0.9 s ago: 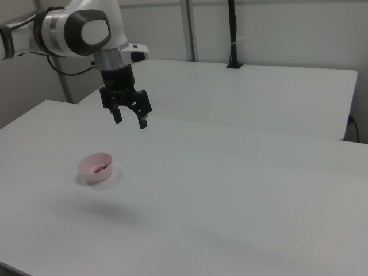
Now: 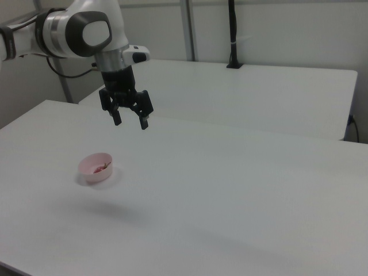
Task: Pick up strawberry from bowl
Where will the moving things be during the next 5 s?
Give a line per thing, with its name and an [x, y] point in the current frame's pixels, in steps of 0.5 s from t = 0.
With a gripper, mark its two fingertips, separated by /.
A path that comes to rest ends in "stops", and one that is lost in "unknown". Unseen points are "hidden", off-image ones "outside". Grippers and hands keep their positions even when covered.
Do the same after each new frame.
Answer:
gripper: [145, 128]/[121, 125] [135, 129]/[111, 125] [111, 137]/[91, 134] [111, 157]/[95, 154] [107, 164]/[91, 160] [109, 170]/[93, 167] [106, 173]/[96, 171] [106, 172]/[97, 170] [108, 162]/[100, 160] [110, 169]/[93, 165] [106, 175]/[88, 173]

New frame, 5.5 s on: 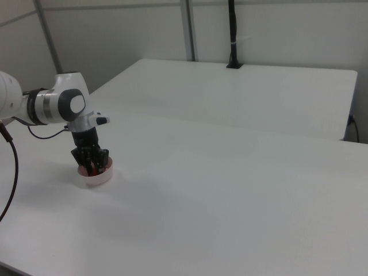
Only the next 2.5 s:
red strawberry: [94, 172] [96, 165] [119, 170] [142, 176] [163, 182] [166, 181]
gripper: [101, 177]/[93, 176] [103, 170]/[95, 169] [116, 148]/[107, 147] [166, 176]/[156, 174] [170, 180]/[154, 178] [151, 134]/[130, 130]

